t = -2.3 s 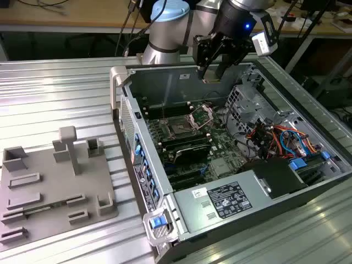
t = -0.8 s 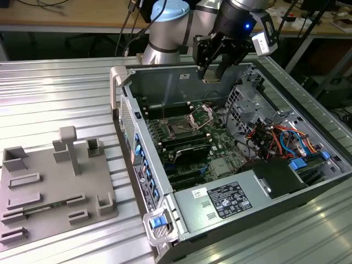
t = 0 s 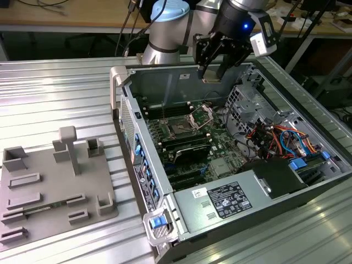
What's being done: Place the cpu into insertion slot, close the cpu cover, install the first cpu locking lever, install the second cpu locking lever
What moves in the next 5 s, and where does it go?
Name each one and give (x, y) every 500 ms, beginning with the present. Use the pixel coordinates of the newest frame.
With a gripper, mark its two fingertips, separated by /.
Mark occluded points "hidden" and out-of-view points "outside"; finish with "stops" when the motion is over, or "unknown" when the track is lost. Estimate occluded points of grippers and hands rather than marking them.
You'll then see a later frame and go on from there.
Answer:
square CPU chip: (210, 76) (210, 76) (210, 76) (210, 76) (210, 76) (210, 76) (210, 76) (210, 77) (208, 78) (205, 79) (203, 80)
gripper: (218, 74)/(201, 74) (218, 75)/(201, 74) (218, 75)/(201, 74) (218, 75)/(200, 74) (217, 75)/(200, 74) (217, 75)/(200, 74) (217, 75)/(200, 74) (218, 76)/(200, 74) (217, 76)/(200, 75) (212, 77)/(194, 75) (210, 78)/(192, 76)

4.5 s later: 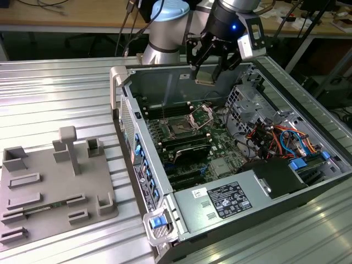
square CPU chip: (205, 79) (203, 80) (201, 80) (199, 81) (197, 82) (197, 84) (196, 86) (196, 88) stops
gripper: (212, 77)/(194, 75) (210, 78)/(192, 76) (210, 79)/(192, 76) (207, 81)/(189, 77) (207, 83)/(189, 79) (206, 86)/(189, 80) (206, 88)/(189, 82) (206, 90)/(189, 83) stops

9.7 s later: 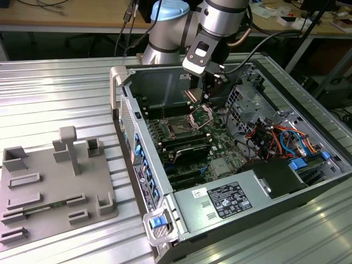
square CPU chip: (195, 95) (195, 95) (195, 95) (195, 95) (194, 97) (192, 98) (190, 99) (189, 101) (187, 105) (185, 108) (184, 109)
gripper: (204, 99)/(194, 87) (204, 99)/(194, 87) (204, 100)/(194, 87) (204, 100)/(194, 87) (204, 100)/(194, 87) (202, 100)/(194, 88) (199, 103)/(190, 90) (196, 106)/(188, 94) (194, 110)/(186, 98) (193, 112)/(185, 100) (191, 113)/(183, 101)

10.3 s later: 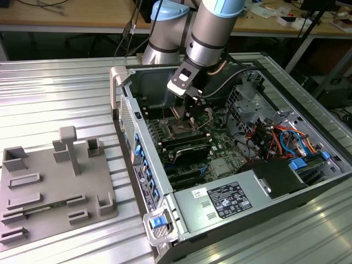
square CPU chip: (179, 112) (179, 113) (179, 114) (179, 115) (179, 116) (179, 117) (179, 118) (179, 119) stops
gripper: (187, 116)/(180, 104) (186, 117)/(180, 105) (188, 118)/(181, 106) (188, 118)/(181, 107) (187, 119)/(181, 108) (187, 120)/(181, 109) (187, 121)/(181, 110) (186, 122)/(180, 111) stops

